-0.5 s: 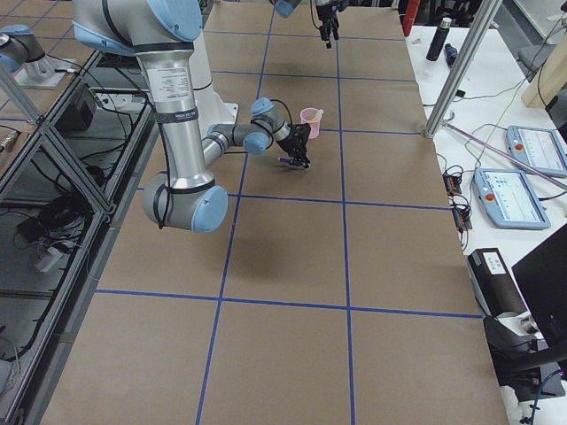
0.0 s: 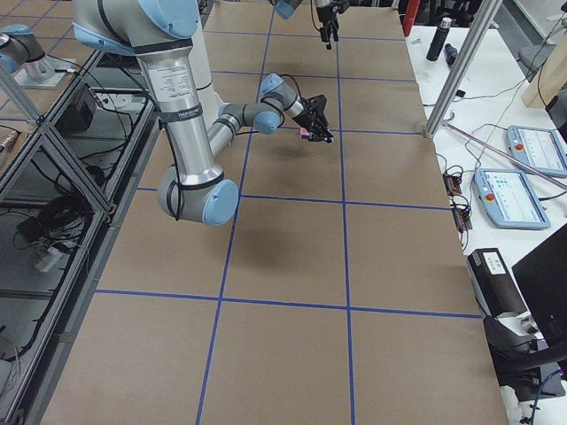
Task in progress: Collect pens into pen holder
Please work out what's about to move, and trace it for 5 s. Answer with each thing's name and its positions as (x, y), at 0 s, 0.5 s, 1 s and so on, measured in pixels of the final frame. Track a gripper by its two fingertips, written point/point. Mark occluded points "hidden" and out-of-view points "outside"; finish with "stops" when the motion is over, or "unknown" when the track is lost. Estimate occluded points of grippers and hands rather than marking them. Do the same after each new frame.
purple pen: (316, 136) (322, 121) (326, 108) (321, 109) (315, 113) (310, 124) hidden hidden (310, 124) stops
robot's left gripper: (336, 43)/(329, 50) (336, 46)/(330, 53) (336, 47)/(330, 55) (336, 47)/(330, 56) (336, 47)/(330, 56) (336, 47)/(330, 56) (336, 46)/(330, 55) (333, 34)/(327, 42) outside/(328, 7) outside outside
robot's right gripper: (331, 140)/(330, 143) (342, 115)/(341, 119) (342, 105)/(341, 108) (336, 104)/(335, 108) (330, 104)/(329, 108) (331, 98)/(328, 110) (346, 104)/(341, 121) (357, 127)/(356, 143) (359, 159)/(365, 179) (351, 206)/(360, 230) (330, 246)/(338, 273)

